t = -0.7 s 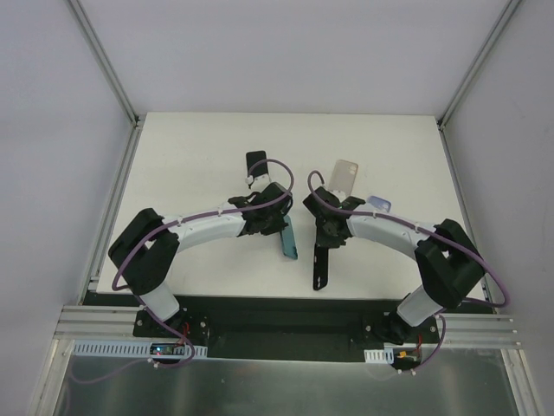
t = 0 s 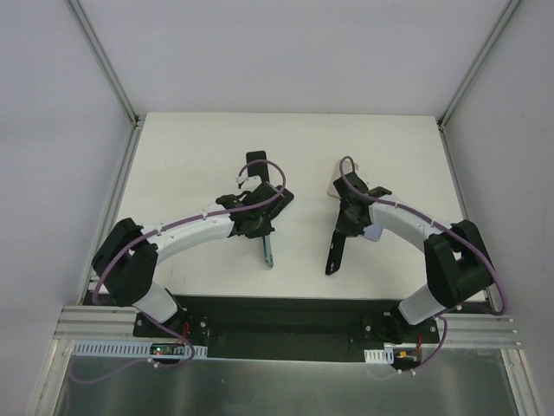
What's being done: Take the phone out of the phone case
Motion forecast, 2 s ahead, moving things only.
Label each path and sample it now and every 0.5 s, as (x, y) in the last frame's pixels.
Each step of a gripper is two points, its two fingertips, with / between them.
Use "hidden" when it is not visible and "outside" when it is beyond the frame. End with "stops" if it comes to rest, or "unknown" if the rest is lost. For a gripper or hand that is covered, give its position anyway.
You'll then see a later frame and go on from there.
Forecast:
teal phone with black screen: (267, 246) (244, 232) (214, 229) stops
black phone case: (335, 251) (332, 249) (326, 244) stops
robot's left gripper: (264, 231)/(265, 231) (236, 212)/(238, 211) (213, 214)/(214, 215) (214, 212)/(225, 213) (217, 199)/(232, 198)
robot's right gripper: (342, 234)/(344, 235) (334, 229)/(336, 230) (319, 219)/(345, 226) (343, 215)/(373, 223) (373, 222)/(405, 232)

